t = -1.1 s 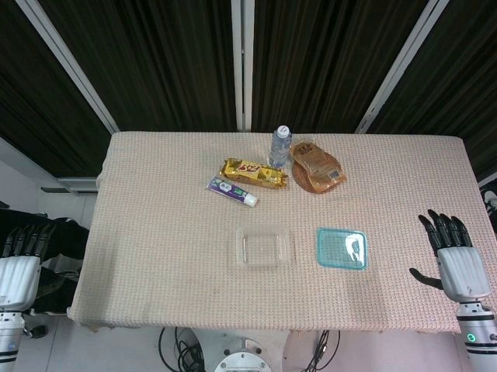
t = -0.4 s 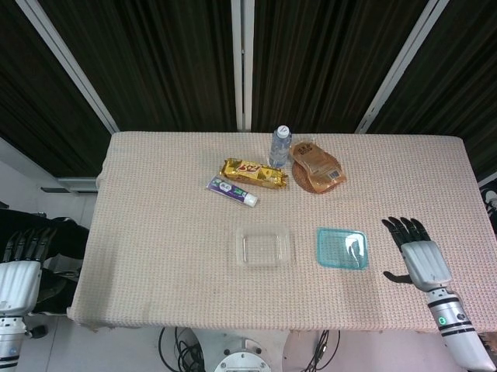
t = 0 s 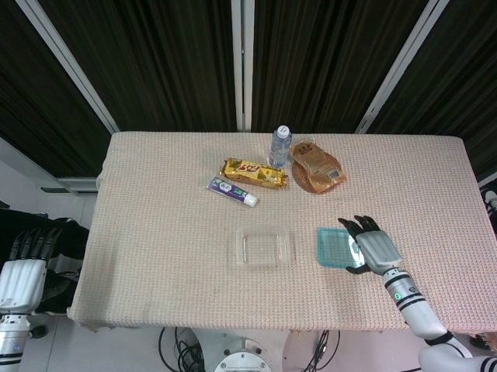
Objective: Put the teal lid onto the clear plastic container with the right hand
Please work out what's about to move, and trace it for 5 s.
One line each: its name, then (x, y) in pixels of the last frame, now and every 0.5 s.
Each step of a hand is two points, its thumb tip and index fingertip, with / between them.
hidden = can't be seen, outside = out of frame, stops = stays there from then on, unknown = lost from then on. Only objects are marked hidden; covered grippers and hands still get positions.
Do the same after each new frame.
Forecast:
teal lid: (342, 249) (342, 249) (342, 249) (342, 244) (315, 249) (280, 251) (262, 248) (261, 245) stops
right robot hand: (346, 268)/(339, 219) (339, 267)/(332, 220) (338, 268)/(332, 221) (339, 264)/(332, 219) (317, 271)/(304, 226) (283, 273)/(267, 227) (261, 269)/(249, 224) (258, 266)/(249, 221) (259, 265)/(251, 220) (261, 266)/(252, 218) (267, 269)/(255, 218)

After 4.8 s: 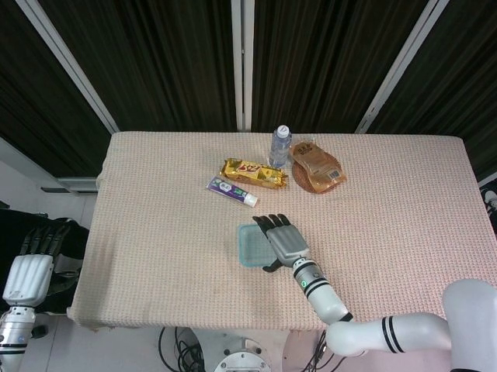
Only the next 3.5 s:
right robot hand: (263, 268)/(252, 217) (273, 270)/(258, 219) (279, 268)/(265, 218) (280, 266)/(268, 217) (283, 277)/(266, 227) (287, 289)/(268, 240) (289, 290)/(270, 240) (331, 274)/(325, 221)

